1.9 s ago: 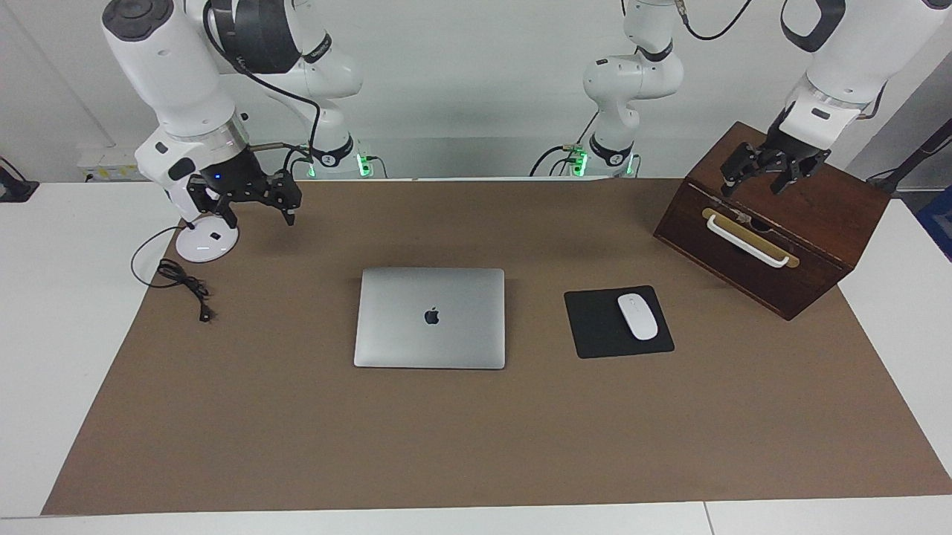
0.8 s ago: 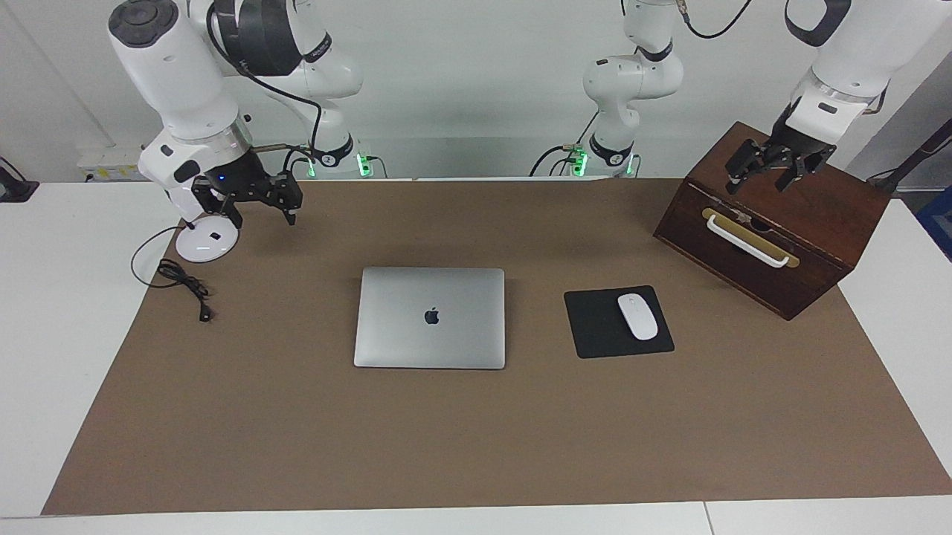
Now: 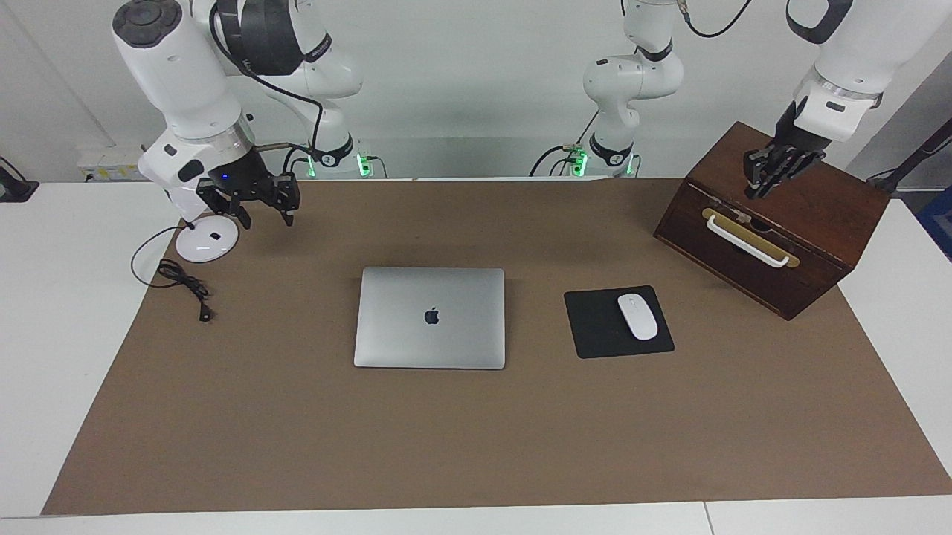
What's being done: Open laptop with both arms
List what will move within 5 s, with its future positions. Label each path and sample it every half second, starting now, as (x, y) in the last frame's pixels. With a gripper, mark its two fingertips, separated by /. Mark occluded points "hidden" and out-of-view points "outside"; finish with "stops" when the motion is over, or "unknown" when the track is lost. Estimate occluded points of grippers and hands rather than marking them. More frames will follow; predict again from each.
robot's left gripper: (750, 195)/(763, 193) (769, 204)/(770, 204) (768, 238)/(768, 238) (695, 263)/(696, 263) (634, 270)/(635, 270) (567, 255)/(567, 255) (514, 232)/(514, 232) (500, 224)/(500, 224) (496, 234)/(497, 234) (492, 249)/(492, 249) (498, 264)/(499, 264)
robot's right gripper: (249, 224)/(289, 222) (270, 224)/(302, 221) (284, 221)/(304, 219) (300, 220)/(324, 217) (337, 220)/(362, 218) (352, 222)/(389, 226) (383, 232)/(409, 244) (414, 243)/(428, 258) (423, 254)/(431, 270) stops

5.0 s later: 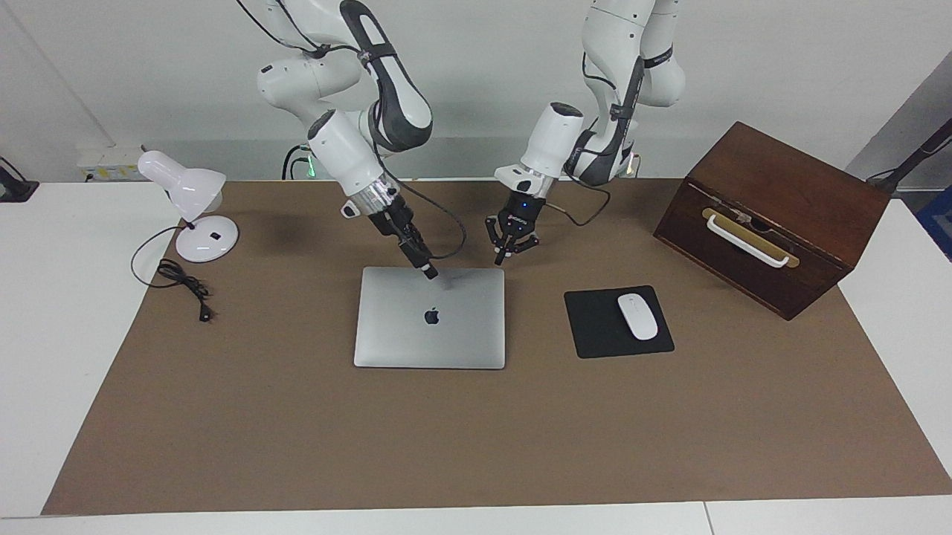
robot's left gripper: (498, 264)/(498, 264) (493, 276)/(493, 276) (495, 282)/(496, 283) stops
robot's right gripper: (429, 259)/(434, 276) (433, 256)/(440, 273) (434, 256)/(441, 273) (435, 254)/(443, 272) (438, 252)/(446, 270) (438, 251)/(446, 269) (436, 254)/(445, 273) (430, 261)/(440, 278) (427, 270)/(437, 287) (429, 273)/(440, 288) (429, 281)/(441, 295)

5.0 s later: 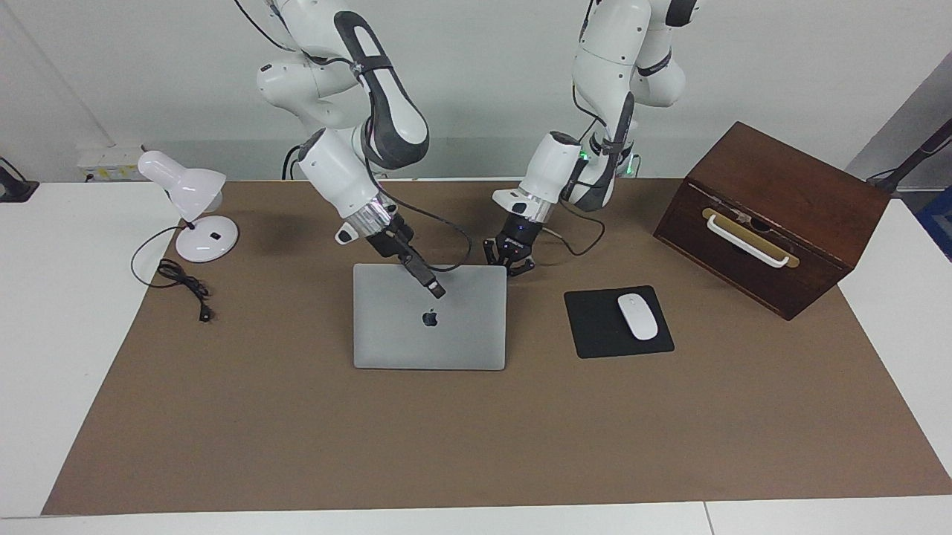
robot's left gripper: (494, 287)/(495, 287) (495, 287)/(495, 287) (495, 287)/(495, 287) (495, 287)/(495, 287) (495, 287)/(495, 287) (495, 287)/(495, 287) (495, 287)/(496, 288) (495, 287)/(496, 288) (503, 294)/(503, 294) (514, 287)/(514, 287) (539, 267)/(539, 267)
robot's right gripper: (429, 281)/(441, 295) (428, 289)/(441, 301) (418, 301)/(431, 309) (408, 312)/(422, 317) (400, 328)/(412, 336) (407, 327)/(419, 335) (408, 315)/(428, 320) (396, 290)/(430, 292) (365, 260)/(407, 262) (324, 229)/(369, 231) (304, 201)/(351, 203)

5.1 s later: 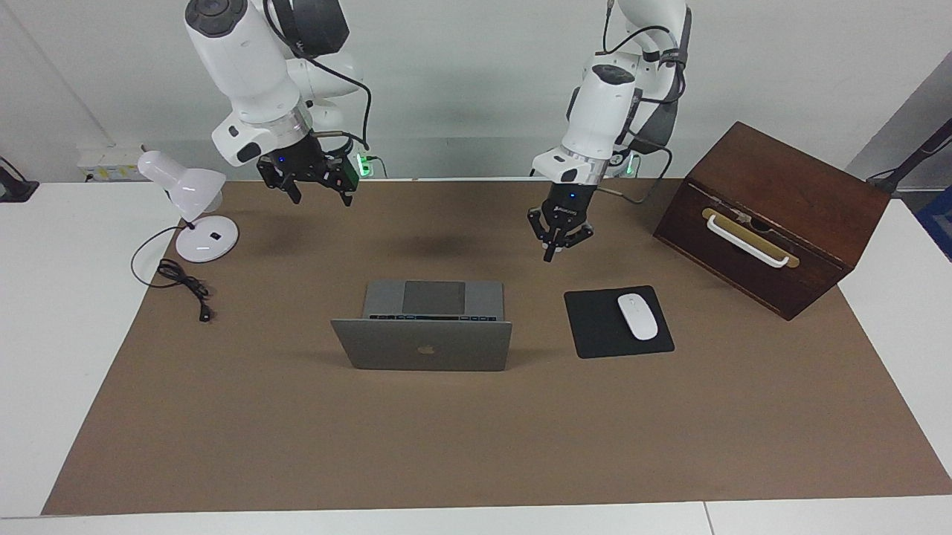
robot's left gripper: (546, 262)/(546, 262) (605, 228)/(605, 228) (676, 209)/(693, 212) (721, 194)/(770, 199) (748, 193)/(797, 196) (745, 197)/(796, 198) (735, 194)/(783, 195) (743, 196)/(792, 196) stops
robot's right gripper: (301, 200)/(348, 202) (258, 203)/(309, 200) (233, 187)/(285, 184) (211, 205)/(262, 203) (184, 212)/(238, 213) (186, 213)/(241, 213) (186, 213)/(241, 213) (186, 212)/(240, 212) (181, 202)/(236, 202) (187, 209)/(243, 209) (194, 204)/(250, 203)

